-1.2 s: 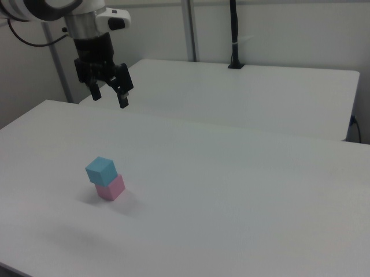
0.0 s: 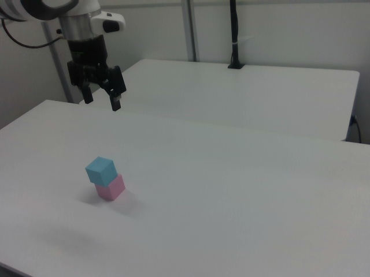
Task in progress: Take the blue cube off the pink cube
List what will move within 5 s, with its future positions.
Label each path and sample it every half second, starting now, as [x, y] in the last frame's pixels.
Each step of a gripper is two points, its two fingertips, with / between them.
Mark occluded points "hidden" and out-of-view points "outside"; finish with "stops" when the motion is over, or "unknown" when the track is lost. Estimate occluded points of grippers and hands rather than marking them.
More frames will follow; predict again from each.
blue cube: [102, 171] [102, 171] [102, 171] [102, 171] [102, 171] [102, 171] [99, 171] [87, 170] [76, 168] [71, 170] [72, 176]
gripper: [117, 109]/[92, 103] [112, 110]/[86, 105] [116, 113]/[86, 110] [116, 136]/[89, 133] [110, 148]/[87, 144] [113, 162]/[92, 157] [112, 169]/[92, 165] [107, 169]/[95, 167] [82, 164]/[71, 161] [77, 173]/[66, 171] [79, 172]/[64, 170]

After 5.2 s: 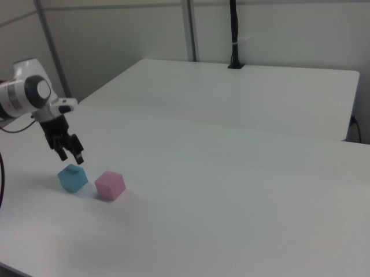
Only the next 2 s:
gripper: [81, 165]/[66, 162] [84, 129]/[72, 125] [124, 105]/[104, 99] [139, 102]/[117, 95] [135, 104]/[114, 96]

